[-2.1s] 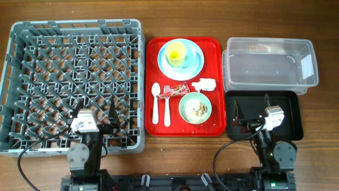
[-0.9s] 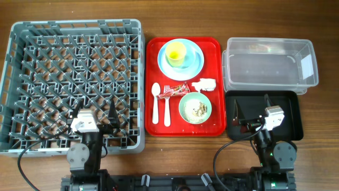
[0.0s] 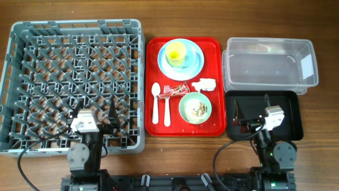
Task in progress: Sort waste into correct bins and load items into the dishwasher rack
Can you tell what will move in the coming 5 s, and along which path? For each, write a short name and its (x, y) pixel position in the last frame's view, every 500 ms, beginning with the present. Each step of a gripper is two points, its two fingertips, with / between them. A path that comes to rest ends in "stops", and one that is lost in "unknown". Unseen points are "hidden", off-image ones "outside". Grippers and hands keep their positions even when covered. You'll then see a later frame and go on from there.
robot's left gripper: (83, 102)/(111, 100) (83, 102)/(112, 100) (88, 91)/(118, 100) (110, 73)/(131, 66) (147, 87)/(159, 83) (162, 92)/(178, 91) (162, 94)/(179, 93) (140, 91)/(158, 88) (67, 112)/(92, 90) stops
robot's right gripper: (236, 100)/(264, 95) (236, 100)/(264, 95) (236, 100)/(264, 95) (236, 100)/(264, 95) (236, 100)/(264, 95) (236, 100)/(264, 95) (237, 99)/(265, 95) (236, 93)/(263, 85) (183, 89)/(203, 88) (158, 91)/(165, 90) (155, 99)/(162, 103)

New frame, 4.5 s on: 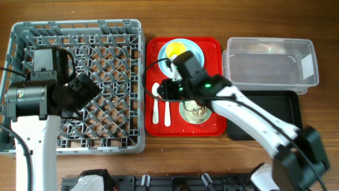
red candy wrapper: hidden hidden hidden (152, 82) (158, 107) (158, 107) hidden hidden (164, 51) (247, 64) (260, 67)
robot's right gripper: (158, 91)/(165, 90) (155, 99)/(162, 103) (161, 94)/(166, 97) (165, 80)/(165, 80) (217, 67)/(219, 69) (138, 120)/(161, 114) (155, 112)/(165, 111) (159, 113)/(165, 113) (162, 86)/(163, 86) (268, 65)/(268, 65) (248, 50)/(262, 64)

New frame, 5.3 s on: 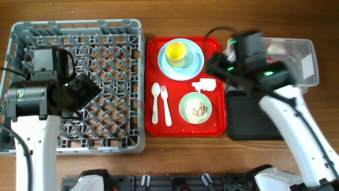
crumpled white napkin: (204, 85) hidden hidden hidden hidden hidden hidden (245, 65) stops
robot's right gripper: (204, 67)/(222, 75) (199, 81)/(212, 87) (202, 85)/(212, 89) (207, 89)/(208, 89) (250, 55)/(251, 55) (245, 54)/(265, 66) (191, 91)/(201, 90) (169, 116)/(177, 113) (176, 113)/(184, 111) (181, 111)/(188, 110) (182, 112)/(187, 111)

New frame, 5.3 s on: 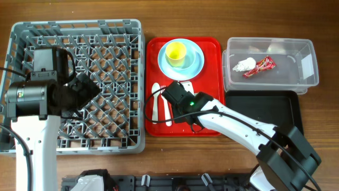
green bowl: (194, 109) (194, 109) (197, 107) (241, 104) (264, 102) (251, 100) (249, 96) (251, 92) (235, 93) (195, 105) (187, 105)
rice and food scraps: hidden hidden hidden hidden (269, 114) (258, 119) (254, 116) stops
robot's right gripper: (182, 111)/(187, 110) (182, 114)/(186, 113) (185, 109)/(185, 109) (235, 89)/(235, 89) (263, 99)/(264, 99) (255, 96)/(255, 96) (258, 91)/(258, 91) (259, 90)/(259, 90) (238, 83)/(238, 83) (181, 109)/(181, 109) (171, 108)/(189, 105)

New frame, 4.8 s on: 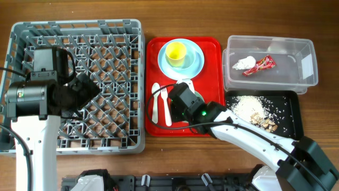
yellow cup: (176, 54) (176, 54) (176, 54) (176, 54) (176, 54) (176, 54) (176, 54) (176, 54) (144, 27) (131, 34) (124, 50)
robot's left gripper: (67, 112)/(92, 90) (67, 112)/(92, 90) (67, 112)/(92, 90) (84, 81)/(100, 67) (162, 39)/(166, 38) (188, 46)/(191, 46) (184, 51)/(187, 51) (183, 57)/(183, 57) (163, 25)/(163, 25) (117, 32)/(117, 32) (121, 46)/(121, 46)
robot's right gripper: (171, 107)/(182, 106) (220, 97)/(243, 93) (304, 134)/(329, 133) (293, 142)/(324, 142) stops

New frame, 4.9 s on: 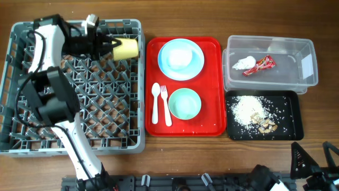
yellow cup: (125, 49) (120, 53) (113, 60) stops
light blue bowl: (177, 55) (177, 55) (177, 55) (177, 55) (177, 55) (177, 55) (177, 55) (177, 55) (177, 55) (177, 55) (172, 60)
robot's left gripper: (121, 43)/(121, 43) (113, 55)/(114, 50) (99, 71)/(104, 53) (91, 42)/(107, 32) (126, 40)/(126, 40) (113, 52)/(113, 52) (104, 63)/(104, 63) (139, 48)/(143, 48) (187, 52)/(194, 53) (190, 61)/(191, 61) (186, 62)/(186, 62)

